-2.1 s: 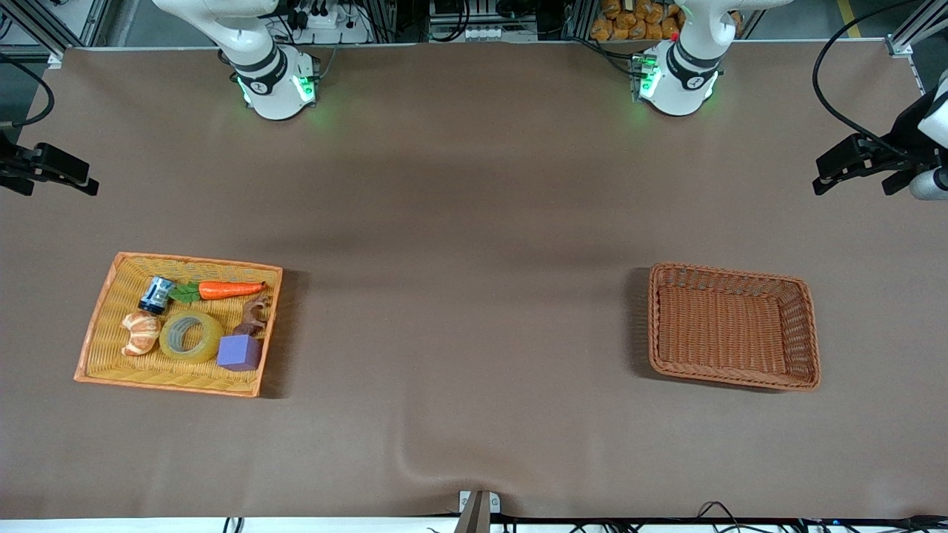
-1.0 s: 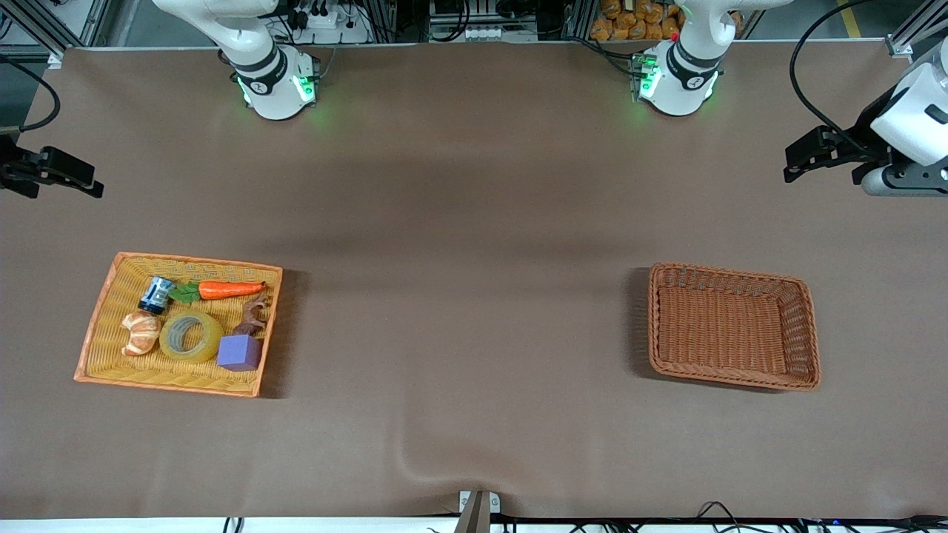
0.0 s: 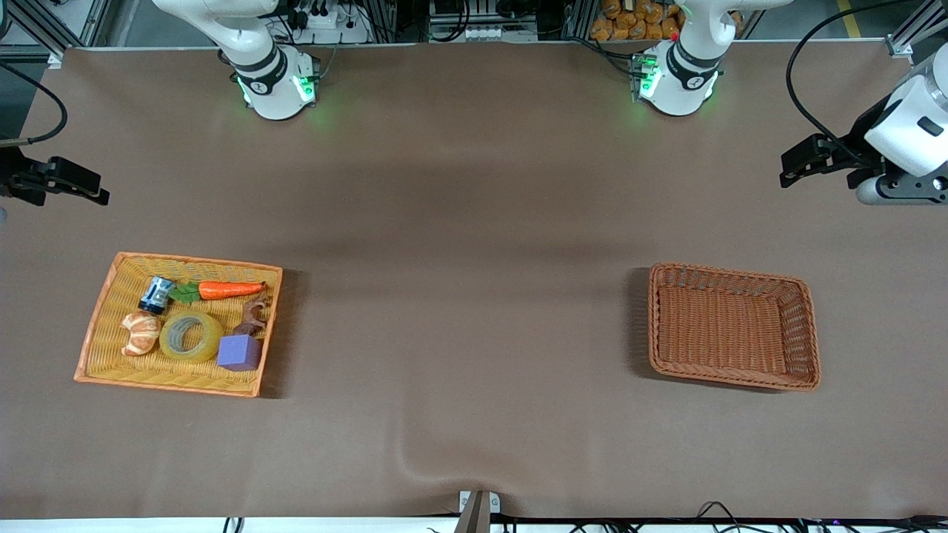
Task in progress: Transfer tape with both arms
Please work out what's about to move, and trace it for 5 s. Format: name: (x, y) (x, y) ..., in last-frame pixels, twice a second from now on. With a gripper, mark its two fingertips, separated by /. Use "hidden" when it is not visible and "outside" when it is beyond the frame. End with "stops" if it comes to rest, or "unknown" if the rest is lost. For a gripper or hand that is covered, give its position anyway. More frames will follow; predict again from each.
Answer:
yellow tape roll: (191, 336) (191, 336) (191, 336) (191, 336) (191, 336) (191, 336) (191, 336) (191, 336) (203, 343) (214, 349) (260, 346)
robot's left gripper: (784, 182)/(846, 183) (781, 182)/(843, 183) (781, 182)/(842, 183) (780, 184)/(842, 185) (780, 185)/(841, 186) (793, 189)/(856, 188) (810, 195)/(876, 193) (811, 195)/(878, 193) (812, 197)/(879, 195) (809, 201)/(875, 200) (819, 206)/(885, 203)
robot's right gripper: (47, 200)/(105, 199) (53, 212)/(111, 211) (89, 279)/(141, 278) (121, 337)/(167, 334) (147, 349)/(188, 345) (152, 339)/(192, 335) (148, 335)/(188, 330) (164, 333)/(177, 331) (160, 339)/(170, 338) (146, 363)/(157, 360) (221, 360)/(231, 355)

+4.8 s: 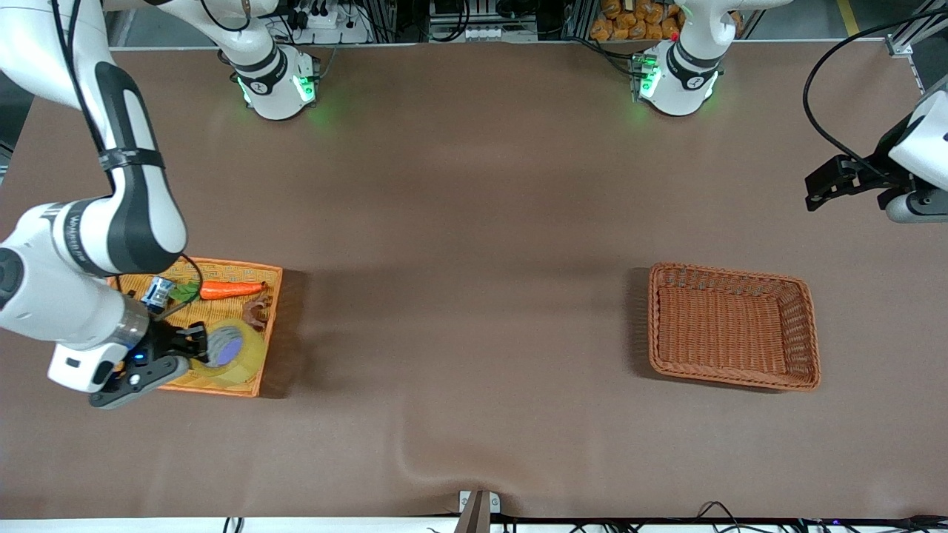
yellow tape roll: (228, 351) (324, 335) (394, 312) (445, 295) (449, 308) stops
robot's left gripper: (811, 206)/(878, 204) (822, 207)/(888, 203) (812, 202)/(877, 200) (778, 202)/(840, 204) (761, 214)/(822, 217) (716, 242)/(774, 249) (617, 263)/(669, 263) (519, 291)/(563, 282) (467, 302)/(508, 294) (447, 303)/(485, 294) (453, 306)/(472, 301)
robot's right gripper: (194, 364)/(205, 358) (291, 345)/(301, 341) (358, 319)/(368, 316) (415, 297)/(425, 295) (421, 304)/(436, 301) (352, 339)/(395, 334) (230, 334)/(275, 329) (164, 306)/(214, 295) (134, 277)/(188, 266) (57, 214)/(114, 214) (53, 209)/(111, 210)

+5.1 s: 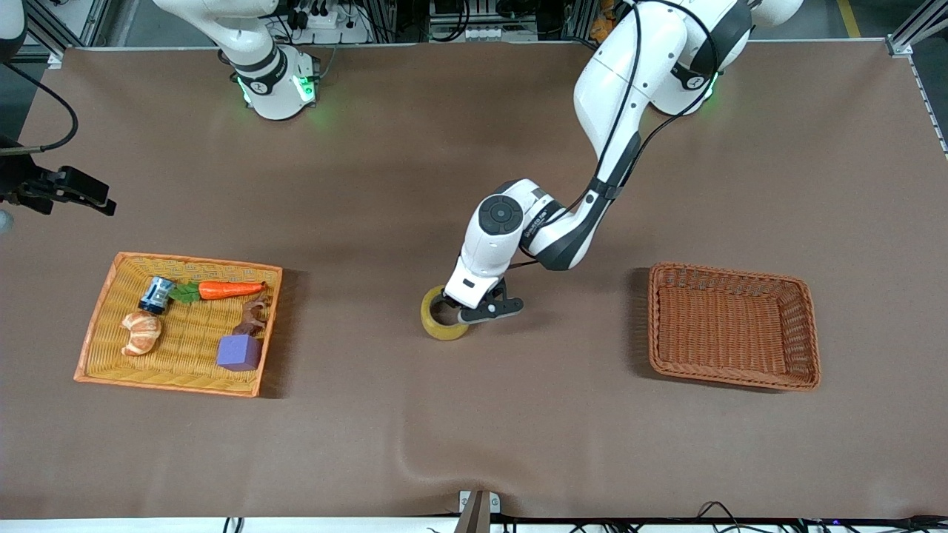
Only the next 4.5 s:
yellow tape roll: (446, 312) (476, 329) (599, 329) (649, 323) (696, 316) (742, 310) stops
robot's left gripper: (459, 308)/(470, 306) (486, 331)/(496, 329) (616, 325)/(627, 321) (731, 314)/(743, 313) (790, 297)/(800, 296) (765, 304)/(777, 304) (811, 336)/(862, 336) (873, 319)/(939, 319) (879, 245)/(944, 243) (851, 210)/(915, 203)

